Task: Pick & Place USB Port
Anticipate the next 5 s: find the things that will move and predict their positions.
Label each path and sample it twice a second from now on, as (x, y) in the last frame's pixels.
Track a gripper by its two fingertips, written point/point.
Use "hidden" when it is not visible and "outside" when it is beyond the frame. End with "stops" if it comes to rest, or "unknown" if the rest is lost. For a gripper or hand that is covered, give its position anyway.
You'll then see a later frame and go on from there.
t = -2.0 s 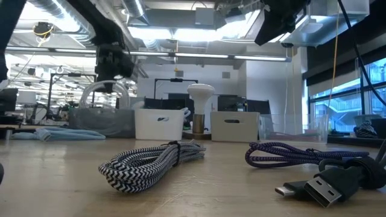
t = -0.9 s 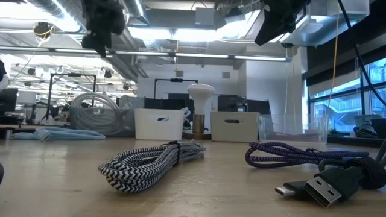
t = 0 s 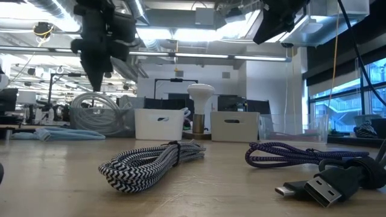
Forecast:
black-and-white braided cable: (151, 165) (151, 165) (151, 165) (151, 165) (151, 165) (151, 165) (151, 165) (151, 165) (151, 165) (151, 165) (159, 160)
robot's left gripper: (96, 91)/(95, 91) (94, 101)/(94, 101) (97, 101)/(97, 101) (98, 92)/(98, 92) (92, 62)/(92, 62) (99, 53)/(99, 53) (115, 52)/(115, 52) (126, 44)/(126, 44) (132, 39)/(132, 38) stops
robot's right gripper: (254, 42)/(257, 44) (255, 43)/(258, 45) (255, 42)/(257, 44) (256, 44)/(259, 46) (256, 43)/(259, 45) (251, 35)/(252, 39) (235, 43)/(227, 51) (215, 101)/(202, 98) (192, 117)/(182, 109) (191, 136)/(171, 126) (192, 169)/(178, 160)

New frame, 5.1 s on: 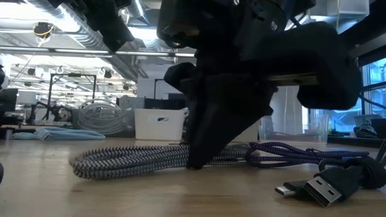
black-and-white braided cable: (160, 159) (224, 80) (252, 80) (280, 80) (285, 86) (289, 104) (294, 122) (294, 133) stops
robot's right gripper: (190, 165)/(185, 162) (229, 84)/(228, 83) (254, 49)/(254, 49) (284, 80)/(285, 80) (284, 87)/(284, 87) (288, 104)/(288, 104) (295, 125)/(295, 125) (287, 126)/(289, 125) (274, 104)/(277, 104) (267, 46)/(263, 54) outside/(282, 19)

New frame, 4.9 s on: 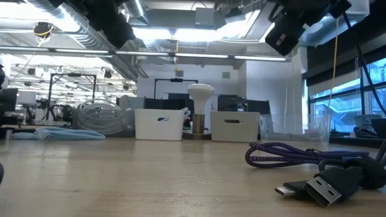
black USB cable: (352, 177) (352, 177) (351, 177) (345, 176) (345, 83) (268, 70) (254, 73) (243, 96) (239, 114) (237, 119) (236, 122)
robot's left gripper: (134, 37)/(133, 37) (135, 36)/(135, 35) (135, 36)/(135, 35) (135, 36)/(134, 36) (134, 36)/(134, 36) (135, 36)/(134, 36) (139, 32)/(138, 31) stops
robot's right gripper: (287, 10)/(277, 27) (336, 16)/(310, 43) outside/(372, 160) outside (371, 93)/(371, 93) (268, 74)/(268, 75) (245, 69)/(245, 69) (242, 100)/(242, 100) (240, 116)/(240, 116) (239, 114)/(239, 114) (240, 129)/(240, 129)

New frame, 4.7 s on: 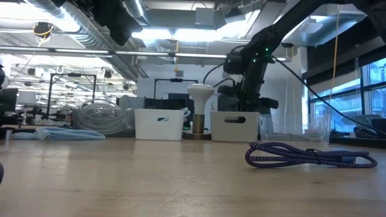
light blue cable: (59, 134) (59, 134) (59, 134) (59, 134) (59, 134) (59, 134) (59, 134) (57, 127) (96, 86) (142, 66) (166, 77)
robot's left gripper: (140, 30)/(140, 29) (140, 30)/(140, 29) (139, 32)/(139, 31) (132, 40)/(131, 40) (112, 76)/(112, 74) (81, 111)/(80, 113) (69, 129)/(66, 134) (56, 134)/(55, 135) (80, 95)/(80, 94) (158, 32)/(158, 31) (169, 69)/(170, 69)
robot's right gripper: (240, 123)/(240, 123) (239, 130)/(240, 130) (233, 119)/(238, 121) (246, 92)/(251, 92) (262, 43)/(267, 45) (261, 28)/(265, 32) stops

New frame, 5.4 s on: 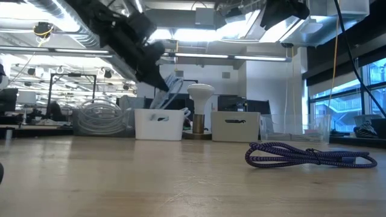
light blue cable: (165, 95) (162, 105) (159, 113) stops
black bundled cable: (1, 174) (1, 174) (1, 174) (1, 174) (1, 174) (1, 175) (4, 178) (34, 152) (133, 48) hidden hidden
white plastic bin: (159, 124) (154, 124) (150, 124) stops
robot's left gripper: (167, 89)/(168, 89) (168, 110)/(168, 109) (167, 96)/(169, 94) (155, 19)/(149, 5) (78, 19)/outside (16, 114)/outside outside outside (133, 38)/(133, 38) outside outside
robot's right gripper: (262, 27)/(266, 30) (263, 28)/(267, 31) (263, 28)/(267, 31) (266, 30)/(270, 32) (266, 30)/(270, 32) (265, 29)/(269, 32) (265, 29)/(269, 32) (265, 29)/(269, 32) (265, 24)/(269, 28) (258, 36)/(261, 39) outside

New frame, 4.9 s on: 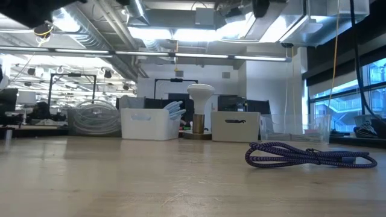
black bundled cable: hidden hidden hidden hidden hidden hidden hidden (239, 36) (238, 66) (238, 94) (236, 114)
robot's right gripper: outside outside outside outside outside outside outside (237, 44)/(238, 45) (230, 63)/(231, 64) (232, 97)/(234, 97) (229, 115)/(230, 115)

